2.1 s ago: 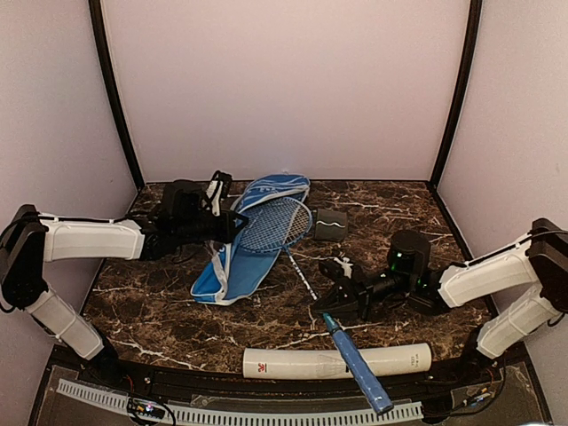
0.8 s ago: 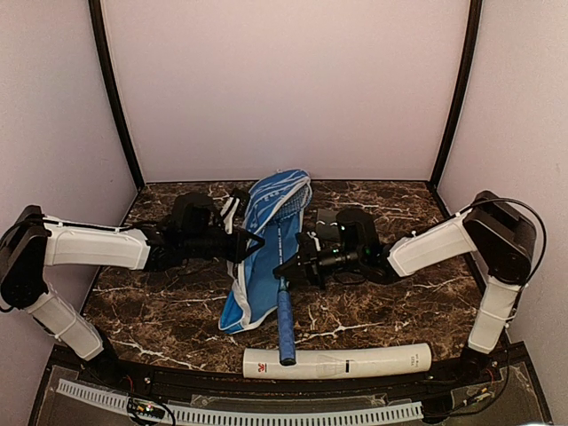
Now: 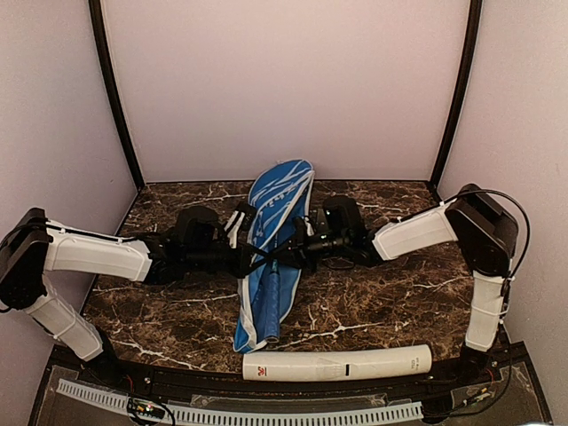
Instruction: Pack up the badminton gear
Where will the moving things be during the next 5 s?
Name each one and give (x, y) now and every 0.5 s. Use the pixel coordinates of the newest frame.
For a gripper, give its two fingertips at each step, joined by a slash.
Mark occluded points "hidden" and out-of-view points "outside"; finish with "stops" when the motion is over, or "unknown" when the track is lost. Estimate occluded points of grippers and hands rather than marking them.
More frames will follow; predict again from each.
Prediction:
blue badminton racket: (276, 243) (274, 238) (272, 233) (270, 229) (257, 237) (240, 245) (227, 250) (227, 254) (227, 256) (227, 256) hidden
blue racket bag: (272, 248) (273, 244) (275, 240) (275, 235) (258, 244) (239, 252) (228, 254) stops
robot's left gripper: (269, 258)/(269, 258) (268, 253)/(269, 254) (268, 251)/(269, 251) (267, 251)/(268, 251) (255, 248)/(255, 249) (223, 251)/(223, 251) (204, 255)/(206, 257) (206, 245)/(222, 258) (241, 223)/(261, 235) (254, 238)/(274, 252) (258, 247)/(270, 255)
robot's right gripper: (270, 254)/(271, 256) (267, 249)/(268, 250) (267, 251)/(268, 252) (265, 251)/(266, 252) (265, 243)/(272, 247) (278, 233)/(292, 237) (321, 226)/(336, 229) (333, 226)/(350, 229) (344, 226)/(362, 229) (351, 231)/(368, 236) (350, 230)/(366, 235)

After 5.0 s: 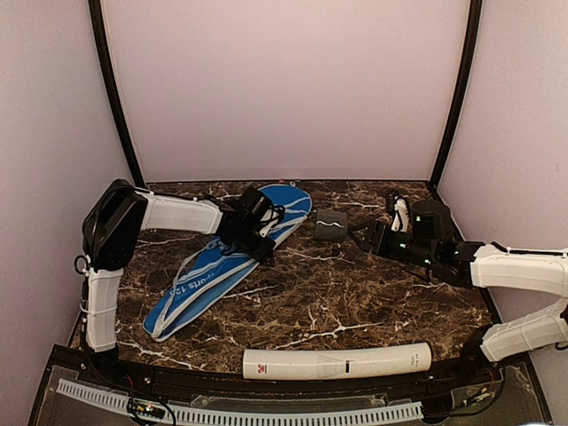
blue racket bag: (229, 256) (228, 256) (226, 259) (224, 264) (222, 269) (221, 271) stops
robot's left gripper: (258, 246)/(270, 255) (262, 248)/(262, 248) (250, 235)/(250, 236) (242, 227)/(242, 227) (246, 235)/(247, 235) (248, 236)/(248, 236) (248, 236)/(248, 237) (248, 236)/(248, 237) (250, 237)/(250, 237) (259, 217)/(270, 224) (285, 209)/(298, 215)
robot's right gripper: (350, 230)/(367, 235) (350, 231)/(366, 237) (349, 234)/(365, 239) (331, 231)/(341, 235) (310, 207)/(317, 211) (303, 206)/(308, 210) (304, 207)/(307, 209) (304, 204)/(304, 204) (284, 221)/(284, 221) (277, 231)/(277, 231) (280, 234)/(280, 234)

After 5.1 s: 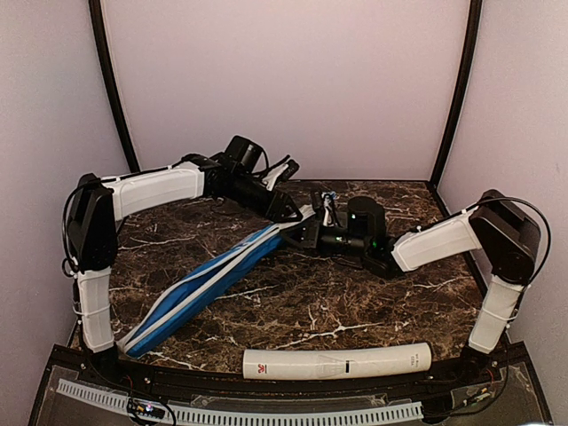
blue racket bag: (221, 273) (223, 271) (226, 267) (231, 255) (218, 243) (212, 244) (215, 242) (221, 247) (225, 254) stops
white shuttlecock tube: (337, 363) (337, 363) (337, 363) (341, 354) (356, 341) (356, 348) stops
robot's left gripper: (290, 215)/(300, 219) (297, 209)/(298, 209) (283, 187)/(284, 187) (238, 163)/(239, 163) (200, 157)/(200, 157) (187, 160)/(188, 160) (185, 168)/(186, 168) (192, 187)/(195, 187) (196, 195)/(216, 196) (147, 211)/(169, 205) (107, 235)/(136, 229)
robot's right gripper: (280, 234)/(280, 234) (280, 231)/(280, 231) (259, 234)/(259, 234) (243, 256)/(243, 256) (246, 297)/(246, 297) (257, 334)/(257, 334) (282, 306)/(282, 306) (326, 296)/(326, 296) (331, 278)/(353, 278) (385, 219)/(409, 226) (446, 226)/(469, 237)

